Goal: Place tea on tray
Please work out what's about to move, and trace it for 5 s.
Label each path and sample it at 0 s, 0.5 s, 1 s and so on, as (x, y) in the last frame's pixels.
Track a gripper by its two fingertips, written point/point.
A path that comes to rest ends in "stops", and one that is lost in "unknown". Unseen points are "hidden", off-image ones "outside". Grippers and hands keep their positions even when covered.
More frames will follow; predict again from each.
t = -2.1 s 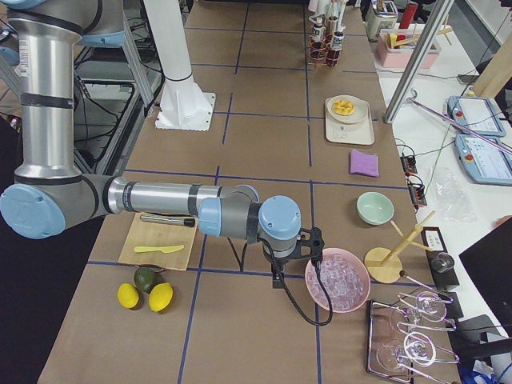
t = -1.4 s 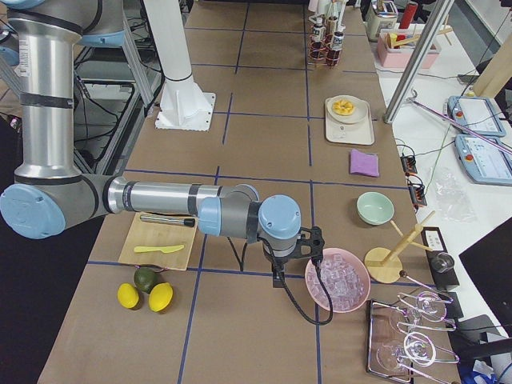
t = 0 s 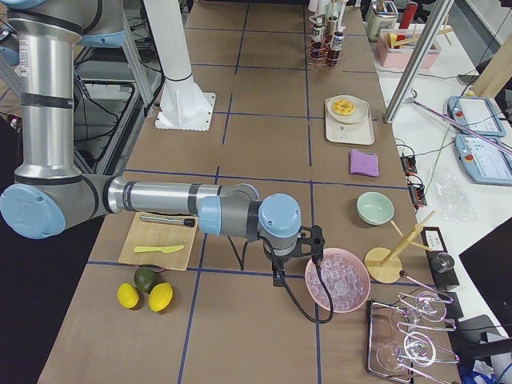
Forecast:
robot's left gripper: outside outside outside outside/(307, 3) (311, 6)/(311, 13) (311, 14)/(310, 22) (315, 17)/(315, 24) (317, 19)/(316, 26) (318, 22)/(317, 25) (318, 21)/(318, 24) (319, 17)/(319, 20)
robot's right gripper: (279, 247)/(279, 278) (280, 246)/(280, 277) (282, 242)/(283, 272) (284, 238)/(286, 267) stops

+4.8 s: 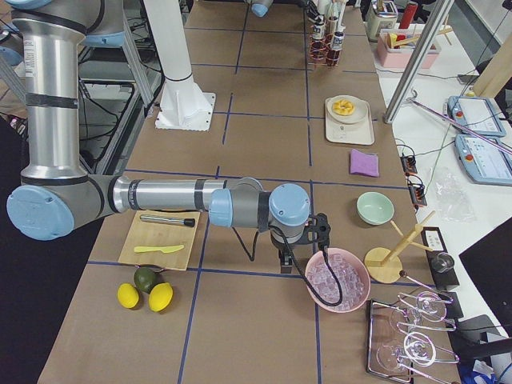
dark tea bottle with white cap: (318, 38) (319, 30) (321, 23) (318, 21) (312, 25) (305, 29) (297, 40) (287, 62) (278, 85) (276, 91) (276, 96)
robot's left gripper: (319, 20)/(319, 23) (320, 15)/(320, 18) (322, 7)/(322, 10) outside outside outside/(308, 1) (293, 33)/(293, 36) (285, 58)/(284, 62) (280, 69)/(279, 72) (280, 77)/(279, 81) (281, 81)/(280, 85)

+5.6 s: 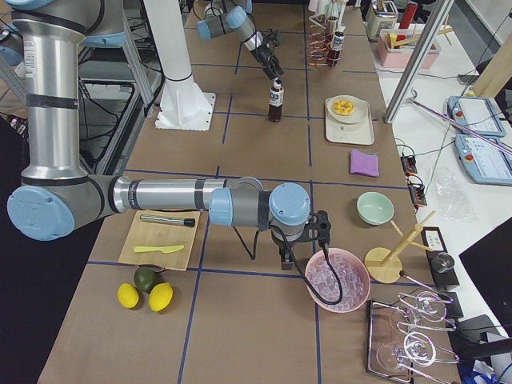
robot's left gripper: (280, 76)/(279, 84) (283, 65)/(280, 74) (290, 43)/(287, 52) (290, 18)/(287, 27) outside/(279, 3) outside stops
robot's right gripper: (284, 232)/(286, 261) (290, 220)/(291, 249) (302, 167)/(304, 193) (305, 121)/(307, 143) (295, 86)/(295, 104) (288, 71)/(288, 89) (288, 63)/(287, 79) (283, 63)/(282, 78) (281, 67)/(280, 79) (280, 72)/(280, 84) (278, 77)/(277, 87)

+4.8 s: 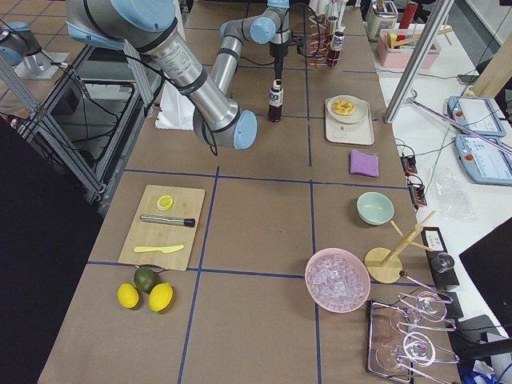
dark tea bottle with white cap: (275, 102) (275, 102) (275, 102) (280, 97) (287, 91) (310, 97) (333, 103) (349, 110) (354, 116) stops
robot's right gripper: (279, 74)/(278, 85) (277, 80)/(277, 89) (277, 83)/(276, 90) (276, 82)/(276, 87) (288, 71)/(287, 76) (314, 76)/(314, 81) (338, 83)/(338, 88) (355, 92)/(355, 97) (359, 95)/(360, 100) (356, 98)/(357, 103) (356, 99)/(356, 104)

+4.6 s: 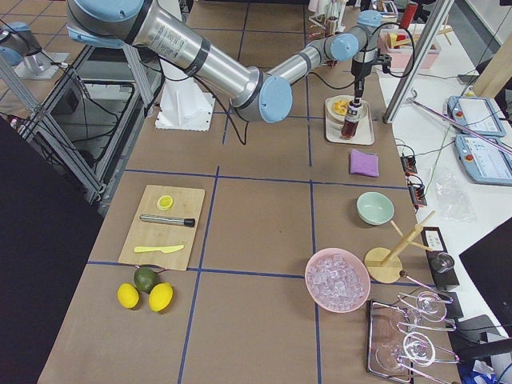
robot's right gripper: (356, 99)/(356, 103) (356, 99)/(356, 104) (356, 99)/(357, 104) (356, 98)/(357, 106) (357, 92)/(359, 105) (352, 98)/(354, 115) (317, 152)/(324, 171) (294, 195)/(300, 219) (285, 217)/(287, 243) (271, 230)/(271, 258) (268, 234)/(267, 262)

